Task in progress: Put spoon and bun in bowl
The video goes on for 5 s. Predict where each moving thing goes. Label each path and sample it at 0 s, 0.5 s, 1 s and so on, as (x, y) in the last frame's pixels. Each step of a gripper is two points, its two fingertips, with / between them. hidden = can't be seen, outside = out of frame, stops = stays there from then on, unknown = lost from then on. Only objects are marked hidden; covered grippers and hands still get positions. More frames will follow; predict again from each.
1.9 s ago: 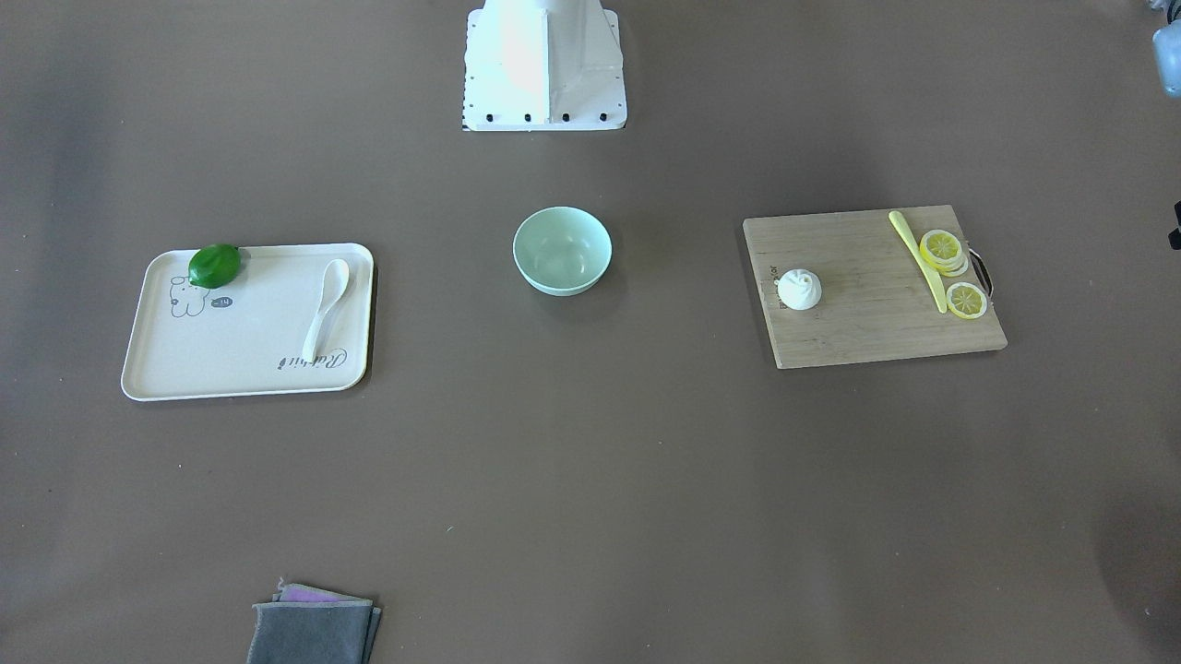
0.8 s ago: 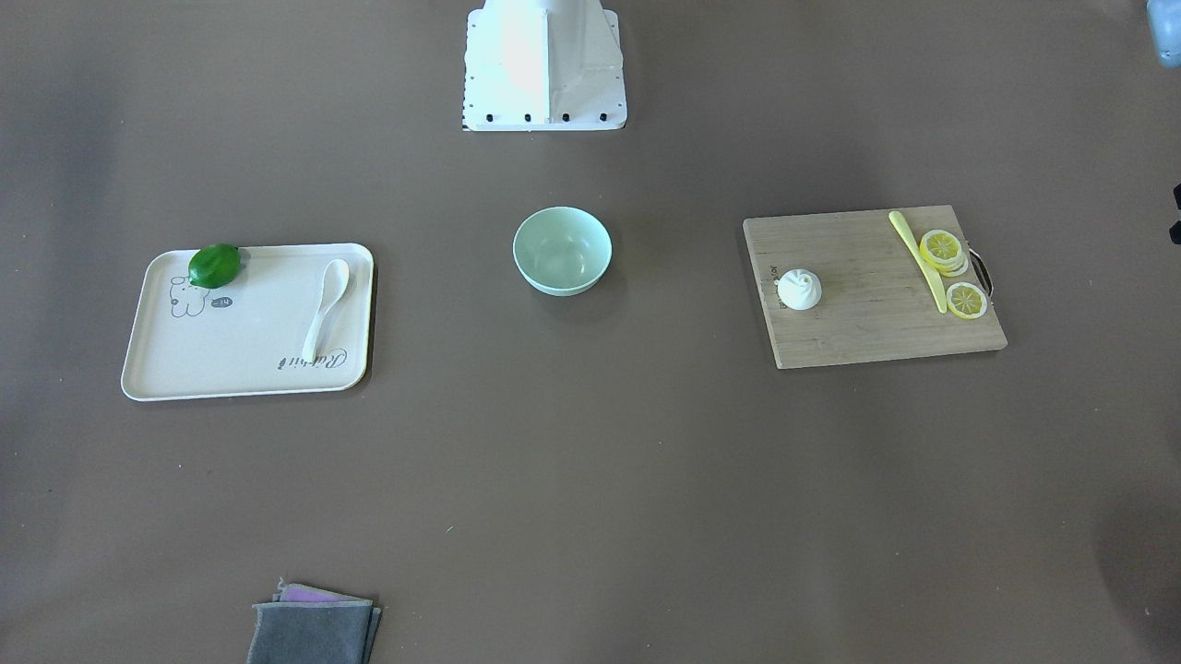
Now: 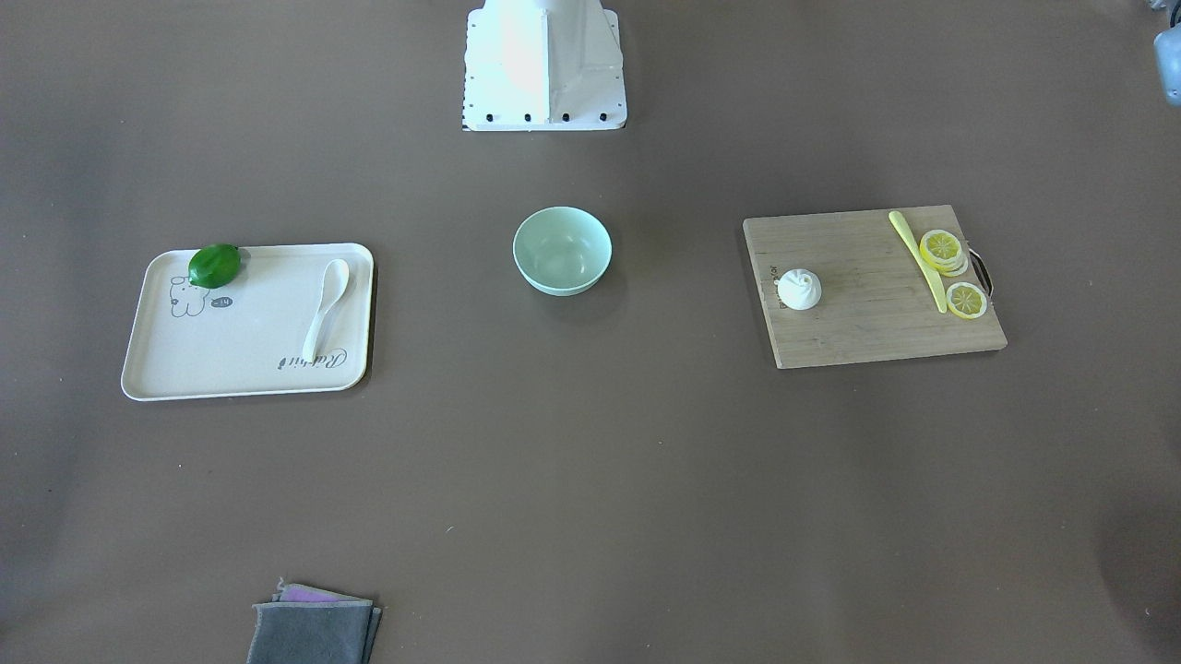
white spoon: (327, 306) (327, 306) (327, 306) (327, 306) (327, 306) (327, 306) (327, 306) (327, 306) (334, 303) (346, 298) (391, 291)
robot's left gripper: outside/(1179, 306) outside/(1151, 307) outside/(1145, 307) stops
robot's right gripper: outside (72, 272)/outside (228, 315)/(164, 307) (289, 307)/(247, 304) (312, 312)/(274, 311) (319, 323)/(283, 321) (323, 330)/(294, 328) (324, 330)/(301, 329) (322, 330)/(310, 329) (334, 323)/(322, 323) (415, 305)/(402, 302)

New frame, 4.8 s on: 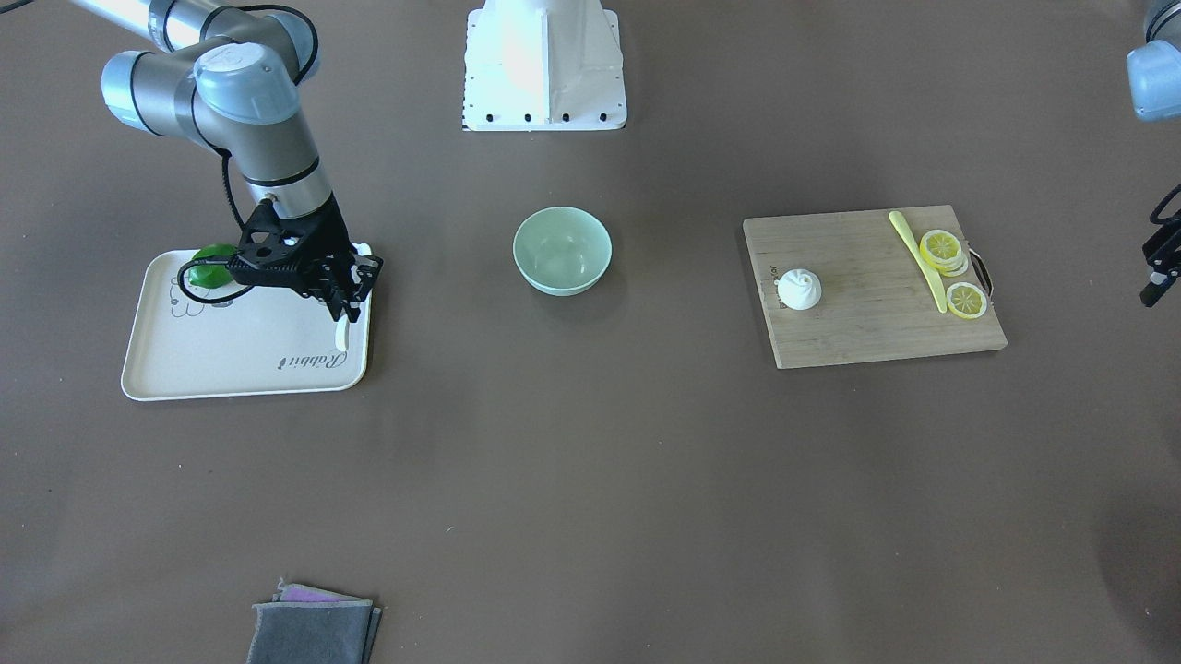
white spoon: (352, 295) (433, 286) (514, 277) (551, 272) stops
white bun: (799, 290) (799, 290) (799, 290) (799, 290) (799, 290) (799, 290) (799, 290) (799, 290) (783, 286) (740, 278) (688, 264)
robot's left gripper: outside/(1143, 312) outside/(1139, 312) outside/(1138, 312) outside/(1127, 312) outside/(1096, 306) (977, 326)/(911, 301) (844, 311)/(784, 287) (832, 308)/(775, 287) (816, 307)/(772, 290) (777, 292)/(764, 286) (675, 275)/(663, 268)
robot's right gripper: (365, 317)/(353, 316) (466, 293)/(454, 289) (537, 297)/(526, 292) (543, 288)/(528, 281) (522, 282)/(462, 262) (381, 286)/(304, 274) (229, 286)/(146, 288) (178, 282)/(92, 287) stops

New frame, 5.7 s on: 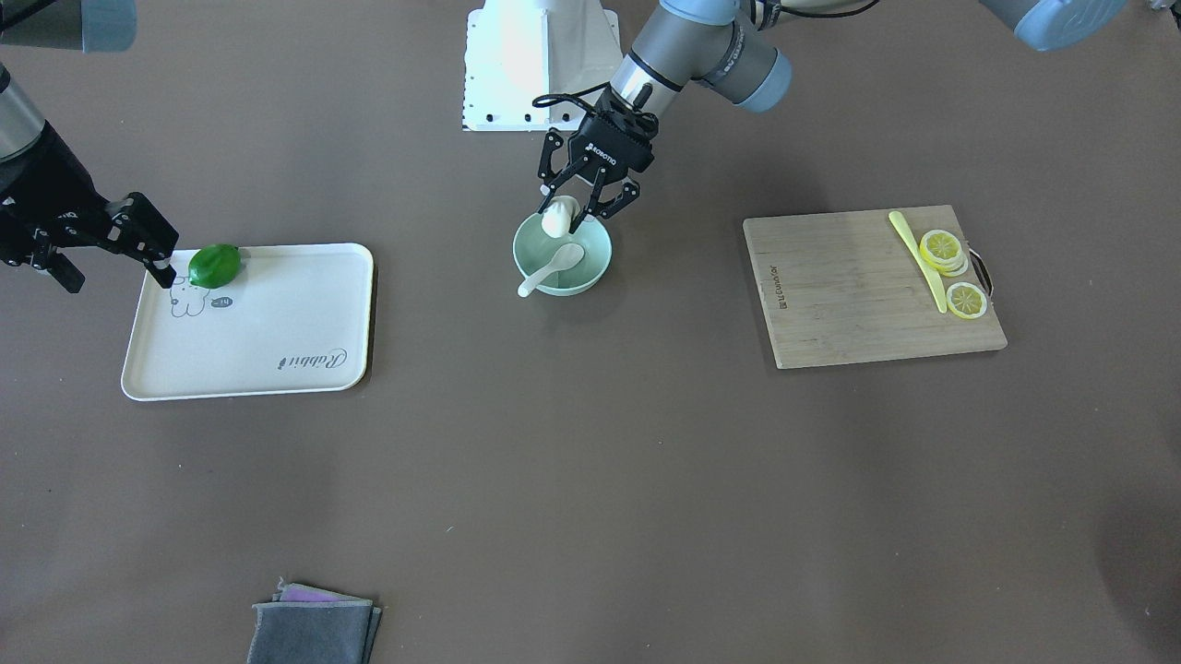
white bun: (559, 216) (553, 235) (548, 253) stops
robot's left gripper: (565, 231)/(543, 216) (585, 236)/(533, 203) (681, 293)/(620, 265) (919, 335)/(847, 304) (1133, 314)/(1061, 288) outside/(1170, 269) outside outside outside stops
robot's right gripper: (168, 282)/(82, 286) (165, 282)/(79, 286) (89, 275)/outside outside outside outside outside outside outside outside outside

